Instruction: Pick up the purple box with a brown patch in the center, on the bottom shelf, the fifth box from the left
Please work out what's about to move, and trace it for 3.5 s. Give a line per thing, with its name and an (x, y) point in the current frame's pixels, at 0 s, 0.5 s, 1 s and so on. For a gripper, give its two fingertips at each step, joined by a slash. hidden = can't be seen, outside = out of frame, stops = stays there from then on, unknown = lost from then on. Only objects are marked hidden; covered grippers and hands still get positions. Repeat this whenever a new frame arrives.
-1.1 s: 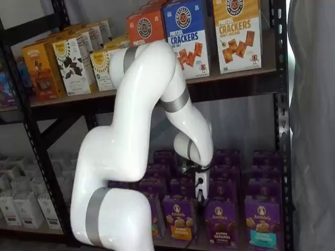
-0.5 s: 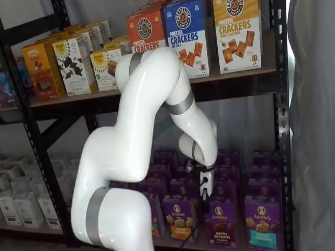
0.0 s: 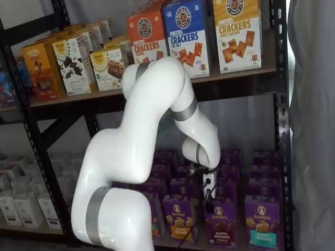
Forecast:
gripper: (210, 211)/(212, 193) (215, 217)/(217, 200) (214, 221)/(216, 204) (214, 219)/(216, 206) (214, 219)/(215, 207) (214, 218)/(215, 209) (214, 217)/(214, 211) (211, 217)/(212, 211)

